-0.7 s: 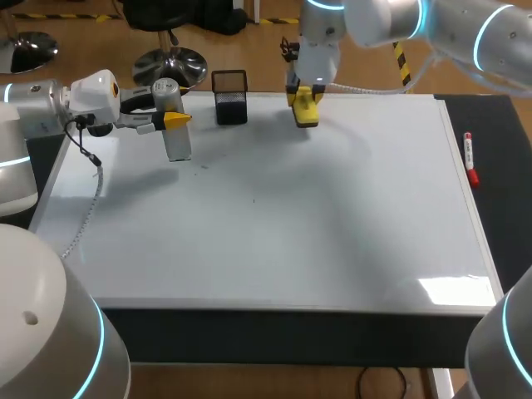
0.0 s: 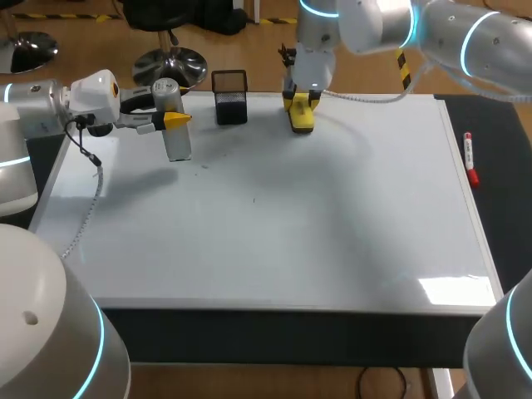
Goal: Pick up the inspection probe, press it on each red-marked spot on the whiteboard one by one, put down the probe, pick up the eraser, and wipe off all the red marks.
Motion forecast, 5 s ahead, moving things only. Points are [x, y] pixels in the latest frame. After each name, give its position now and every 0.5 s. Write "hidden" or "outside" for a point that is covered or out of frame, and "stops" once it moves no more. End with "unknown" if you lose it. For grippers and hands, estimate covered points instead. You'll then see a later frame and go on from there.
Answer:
silver cylindrical probe: [173, 121] [173, 121] [173, 121] [173, 121] [173, 121] [173, 121] [173, 121] [173, 121] [183, 102] [202, 62] [215, 36]
robot's left gripper: [182, 102] [182, 102] [182, 102] [182, 102] [182, 102] [182, 102] [182, 102] [182, 102] [189, 90] [212, 31] [225, 6]
robot's right gripper: [300, 107] [298, 106] [297, 107] [298, 102] [322, 87] [360, 67] [392, 55] [400, 59] stops

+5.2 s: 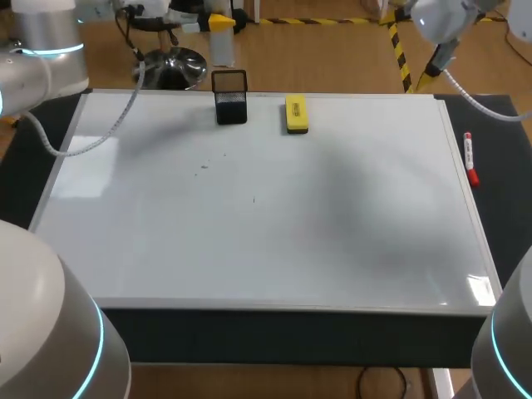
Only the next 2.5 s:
silver cylindrical probe: [220, 25] [224, 31] [226, 40] [227, 50] [230, 61] [230, 72]
robot's left gripper: [231, 6] [235, 13] [236, 23] [237, 33] [240, 44] [240, 56]

